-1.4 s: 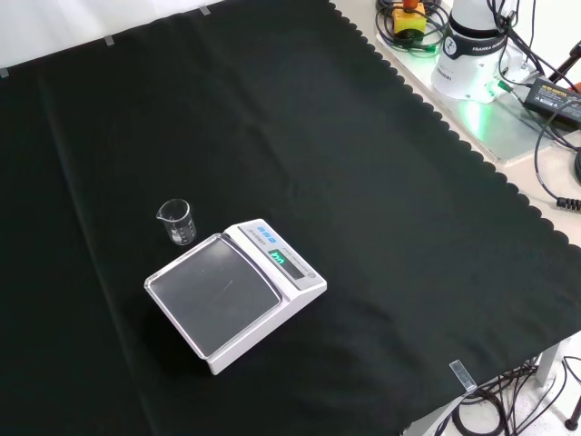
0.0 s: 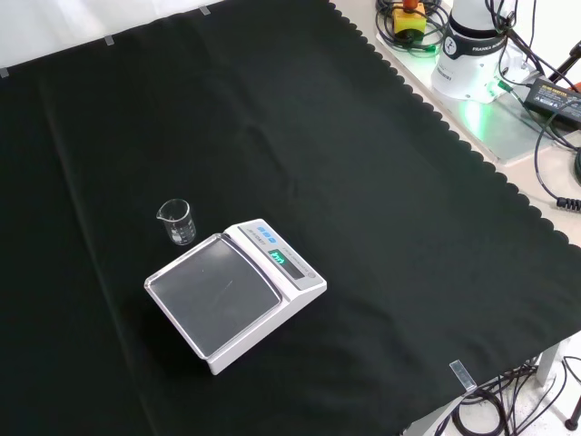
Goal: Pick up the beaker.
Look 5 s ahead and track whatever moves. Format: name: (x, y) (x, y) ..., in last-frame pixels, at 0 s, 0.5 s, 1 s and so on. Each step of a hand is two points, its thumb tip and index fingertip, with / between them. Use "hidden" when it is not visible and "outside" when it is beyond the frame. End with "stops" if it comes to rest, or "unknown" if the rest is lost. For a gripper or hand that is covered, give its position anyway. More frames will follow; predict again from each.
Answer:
white five-fingered robot hand: outside (271, 32)/(199, 0) (240, 99)/(164, 73) (207, 138)/(133, 120) (208, 162)/(136, 150) (212, 187)/(142, 180) (215, 204)/(147, 200) (208, 209)/(143, 208) (202, 214)/(138, 215) (201, 221)/(144, 219) (205, 228)/(158, 222)

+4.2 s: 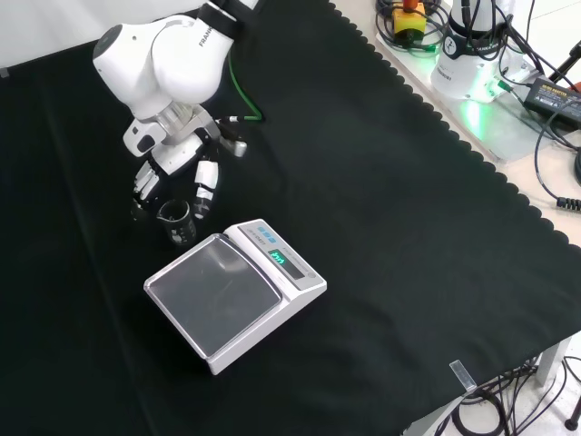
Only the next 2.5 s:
clear glass beaker: (178, 223) (180, 222) (182, 221) (178, 199) (176, 162) (183, 134)
white five-fingered robot hand: (199, 216)/(136, 218) (202, 223)/(150, 220) (206, 231)/(163, 223) (199, 215)/(154, 198) (199, 179)/(149, 163) (208, 152)/(154, 140)

